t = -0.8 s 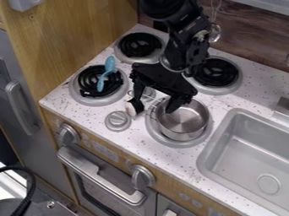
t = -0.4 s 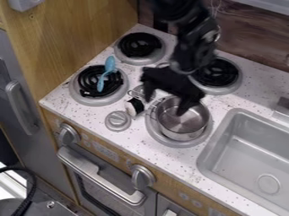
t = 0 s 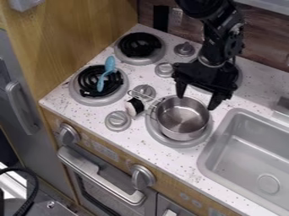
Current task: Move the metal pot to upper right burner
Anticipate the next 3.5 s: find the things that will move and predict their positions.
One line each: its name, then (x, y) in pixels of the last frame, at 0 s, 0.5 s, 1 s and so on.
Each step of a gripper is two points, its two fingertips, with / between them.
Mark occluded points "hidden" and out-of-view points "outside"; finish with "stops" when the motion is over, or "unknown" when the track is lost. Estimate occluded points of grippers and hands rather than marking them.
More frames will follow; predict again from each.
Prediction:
metal pot with wire handle: (182, 118) (182, 118) (194, 101) (209, 81) (221, 71) (222, 71) (218, 70) (212, 71)
black robot gripper: (180, 98)/(210, 110) (183, 114)/(211, 125) (199, 107)/(219, 115) (219, 94)/(230, 100) (233, 88)/(238, 92) (235, 86)/(240, 90) (229, 86)/(234, 89) (212, 80)/(230, 91)

